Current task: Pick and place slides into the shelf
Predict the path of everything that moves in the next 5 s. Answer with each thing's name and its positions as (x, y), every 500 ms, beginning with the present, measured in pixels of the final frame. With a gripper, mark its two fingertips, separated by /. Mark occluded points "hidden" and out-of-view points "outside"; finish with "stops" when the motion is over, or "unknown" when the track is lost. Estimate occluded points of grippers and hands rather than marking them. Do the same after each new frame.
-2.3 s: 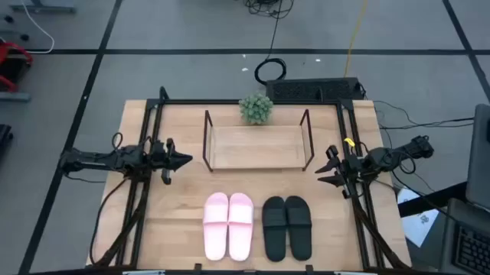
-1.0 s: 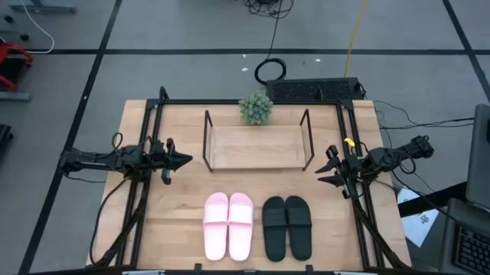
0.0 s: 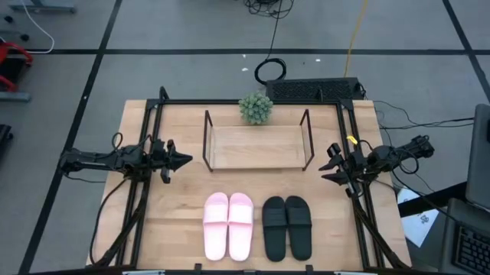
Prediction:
robot's left gripper: (193, 158)/(193, 159) (189, 163)/(188, 164) (183, 174)/(182, 175) (189, 200)/(189, 202) (194, 229)/(194, 231) (200, 226)/(200, 228) (200, 225)/(199, 226) (199, 221)/(199, 223) (199, 221)/(199, 223) (198, 224)/(198, 226) (206, 221)/(206, 222)
robot's right gripper: (322, 177)/(319, 171) (322, 189)/(318, 183) (335, 213)/(330, 206) (323, 241)/(320, 234) (315, 255)/(314, 247) (305, 248)/(304, 241) (311, 245)/(310, 241) (305, 243)/(305, 241) (305, 237)/(305, 236) (303, 239)/(303, 237) (301, 242)/(301, 240)

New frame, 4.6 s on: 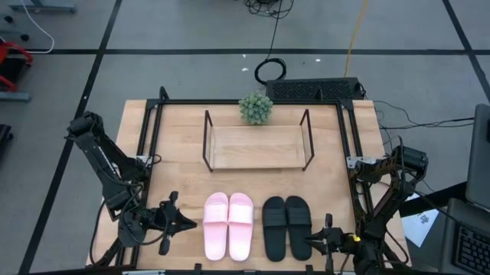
robot's left gripper: (197, 226)/(197, 228) (208, 221)/(208, 222) (210, 229)/(210, 231) (214, 227)/(215, 235) (214, 225)/(214, 234) (206, 219)/(207, 227) (207, 220)/(208, 228) (208, 218)/(209, 225) (220, 228)/(220, 231) (236, 222)/(237, 225) (236, 203)/(237, 205)
robot's right gripper: (302, 239)/(302, 238) (301, 242)/(301, 240) (301, 242)/(301, 240) (301, 242)/(301, 240) (301, 242)/(301, 240) (301, 242)/(301, 240) (301, 242)/(301, 240) (301, 242)/(301, 240) (301, 241)/(301, 239) (301, 242)/(301, 240) (306, 249)/(306, 247)

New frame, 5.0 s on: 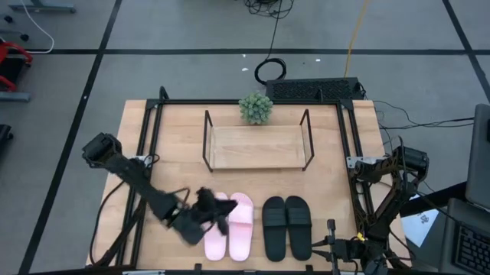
robot's left gripper: (236, 203)/(237, 205) (233, 243)/(234, 245) (244, 273)/outside (248, 273)/(248, 273) (243, 251)/(244, 251) (223, 245)/(223, 245) (217, 237)/(217, 237) (216, 233)/(216, 233) (213, 233)/(214, 235) (212, 228)/(214, 232) (213, 223)/(217, 230)
robot's right gripper: (306, 249)/(306, 247) (308, 258)/(307, 256) (315, 268)/(314, 266) (305, 255)/(304, 253) stops

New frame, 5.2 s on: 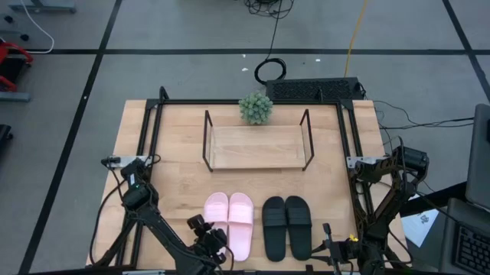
pink slide sandal: (216, 226) (216, 226) (216, 224) (215, 222) (216, 224) (219, 228) (219, 227) (223, 215) (230, 184) (232, 154) (228, 148)
robot's left gripper: (213, 221)/(218, 229) (210, 215)/(214, 223) (212, 209)/(216, 216) (214, 212)/(214, 212) (215, 215)/(215, 216) (216, 218)/(216, 218) (216, 218)/(216, 218) (220, 210)/(220, 210) (230, 171)/(230, 171) (230, 136)/(230, 136) (226, 138)/(226, 138)

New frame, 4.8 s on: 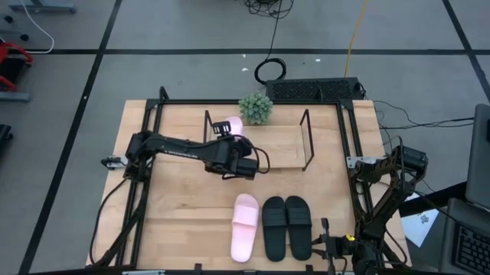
pink slide sandal: (230, 147) (225, 150) (224, 147) (222, 149) (220, 147) stops
robot's left gripper: (229, 135)/(229, 135) (224, 138)/(224, 138) (225, 136)/(225, 136) (221, 138)/(221, 138) (219, 136)/(219, 138) (219, 135)/(219, 139) (217, 133)/(217, 139) (218, 134)/(217, 140) (219, 132)/(219, 137) stops

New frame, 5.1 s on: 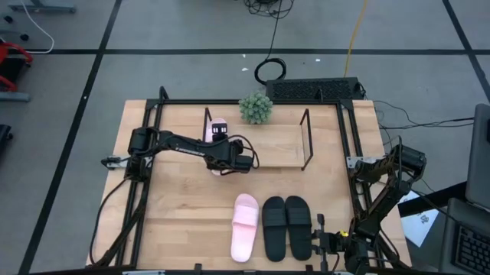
robot's left gripper: (220, 132)/(220, 133) (222, 137)/(222, 137) (231, 141)/(231, 141) (241, 203)/(241, 204) (245, 218)/(245, 225) (247, 225)/(248, 236) (248, 225)/(248, 233) (247, 220)/(247, 226) (247, 218)/(247, 225) stops

